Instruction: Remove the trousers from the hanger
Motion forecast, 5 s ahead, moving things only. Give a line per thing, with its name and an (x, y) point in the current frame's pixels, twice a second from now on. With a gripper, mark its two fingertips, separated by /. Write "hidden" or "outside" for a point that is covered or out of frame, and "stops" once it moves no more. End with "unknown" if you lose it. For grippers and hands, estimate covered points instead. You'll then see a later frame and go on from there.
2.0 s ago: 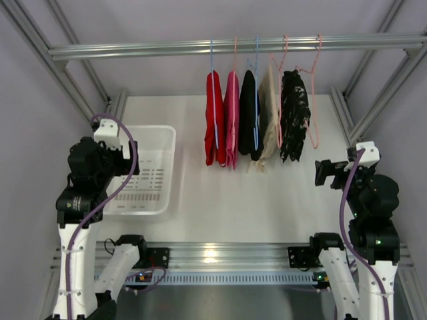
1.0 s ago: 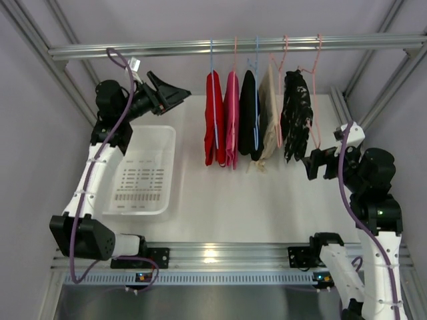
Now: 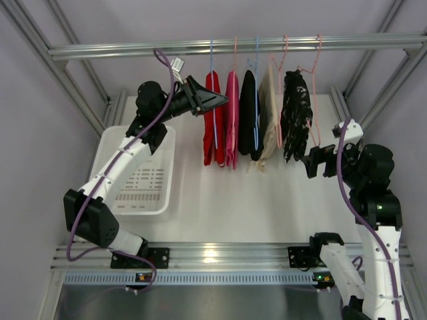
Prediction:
red trousers: (214, 120) (218, 120) (210, 115) (200, 135) (212, 142) (208, 149) (204, 153) (205, 139) (216, 132) (214, 126) (215, 127)
light blue wire hanger: (213, 97) (218, 94) (208, 93) (201, 118) (205, 132) (202, 130) (198, 126) (194, 123) (201, 133) (203, 124) (202, 119)
robot's left gripper: (225, 99)/(227, 98) (230, 97)/(230, 97) (222, 92)/(222, 92) (211, 125)/(211, 125) (215, 140)/(215, 140) (211, 133)/(211, 133) (206, 125)/(206, 125) (197, 127)/(200, 128) (148, 117)/(172, 129) (162, 158)/(183, 176) (178, 143)/(198, 161)
robot's right gripper: (303, 156)/(329, 148) (302, 155)/(328, 146) (299, 148)/(324, 136) (289, 128)/(306, 121) (255, 116)/(261, 115) (209, 108)/(215, 107) (194, 111)/(200, 114) (173, 114)/(174, 115) (179, 126)/(179, 126) (179, 119)/(179, 119) (177, 114)/(177, 115)

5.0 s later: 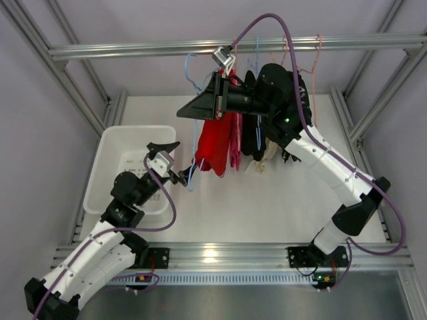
red trousers: (215, 127) (214, 129) (213, 128) (212, 125) (211, 126) (210, 129) (208, 130) (206, 131) (200, 134) (191, 134) (160, 102)
light blue wire hanger: (202, 119) (200, 117) (200, 117) (199, 113) (199, 113) (197, 113) (196, 113) (196, 118) (199, 126) (206, 130) (204, 131)
robot's left gripper: (180, 143)/(199, 160) (185, 147)/(205, 166) (185, 142)/(207, 159) (169, 143)/(193, 161) (174, 146)/(197, 163) (176, 150)/(197, 168) (178, 142)/(201, 157) (189, 142)/(191, 143) (185, 136)/(186, 137) (174, 114)/(175, 115) (124, 62)/(126, 62)
robot's right gripper: (177, 114)/(177, 114) (175, 110)/(175, 110) (175, 113)/(175, 113) (174, 112)/(174, 112) (174, 112)/(174, 112) (172, 113)/(172, 113) (172, 114)/(172, 114) (172, 117)/(172, 117) (190, 133)/(190, 133) (196, 146)/(196, 146) (201, 158)/(201, 158)

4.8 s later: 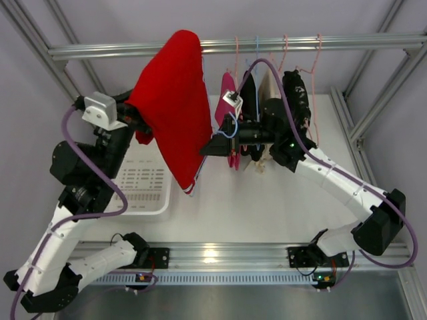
red trousers: (173, 105) (134, 95) (127, 120) (56, 102) (111, 128) (105, 126) (118, 136) (94, 145) (104, 170) (126, 167) (145, 164)
light blue wire hanger: (206, 128) (198, 137) (194, 139) (195, 142) (192, 139) (192, 138) (194, 136) (197, 134) (197, 134) (197, 132) (200, 131)
robot's left gripper: (148, 80)/(150, 81) (88, 55)/(90, 55) (68, 83)/(70, 83) (17, 53)/(20, 53) (93, 103)/(95, 103) (89, 74)/(91, 74) (44, 71)/(46, 71) (59, 112)/(60, 112) (61, 142)/(63, 142) (103, 133)/(104, 133) (130, 149)/(131, 148)
robot's right gripper: (199, 153)/(199, 153) (203, 159)/(203, 159) (204, 159)/(204, 159) (200, 158)/(200, 158) (198, 155)/(198, 155) (198, 155)/(198, 155) (201, 153)/(201, 153) (203, 151)/(203, 151) (203, 151)/(203, 151) (204, 150)/(204, 150) (206, 148)/(206, 148)

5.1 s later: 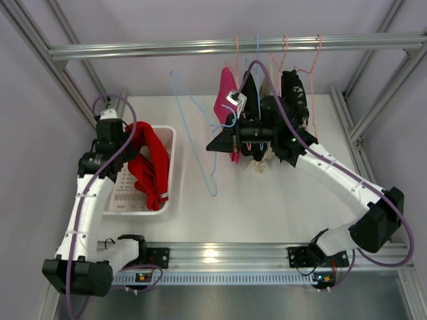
red trousers: (147, 164) (144, 166) (141, 167) (140, 170) (140, 179) stops
light blue wire hanger: (201, 131) (204, 131) (206, 132) (208, 133) (208, 134) (210, 133) (201, 119) (194, 116) (193, 115) (197, 125) (191, 123)
robot's left gripper: (129, 151)/(130, 151) (123, 164)/(124, 164) (94, 151)/(120, 150) (128, 146)/(139, 148) (121, 192)/(133, 195) (118, 135)/(141, 143) (139, 134)/(158, 146) (185, 147)/(198, 163) (194, 139)/(201, 145) (197, 149)/(197, 149) (195, 148)/(195, 148)
robot's right gripper: (207, 148)/(207, 148) (210, 150)/(210, 150) (213, 151)/(213, 151) (214, 152)/(214, 152) (214, 152)/(214, 152) (213, 150)/(213, 150) (196, 134)/(196, 134) (190, 133)/(190, 133) (189, 131)/(189, 131) (187, 134)/(198, 133) (202, 147)/(217, 137)

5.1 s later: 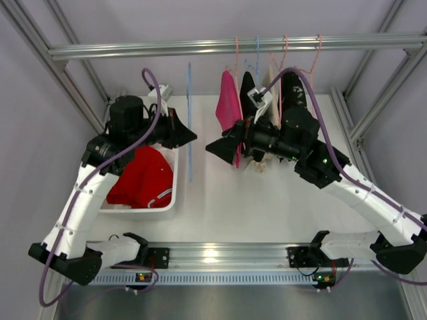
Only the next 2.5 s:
light blue wire hanger: (189, 122) (191, 89) (191, 92) (185, 93) stops
robot's left gripper: (195, 135)/(195, 135) (197, 97)/(197, 97) (194, 97)/(198, 96) (171, 103)/(192, 102) (117, 123)/(147, 126) (92, 143)/(125, 145)
robot's right gripper: (206, 147)/(221, 135) (213, 147)/(228, 130) (218, 148)/(233, 131) (233, 137)/(250, 122) (291, 125)/(315, 117) (320, 142)/(348, 141)

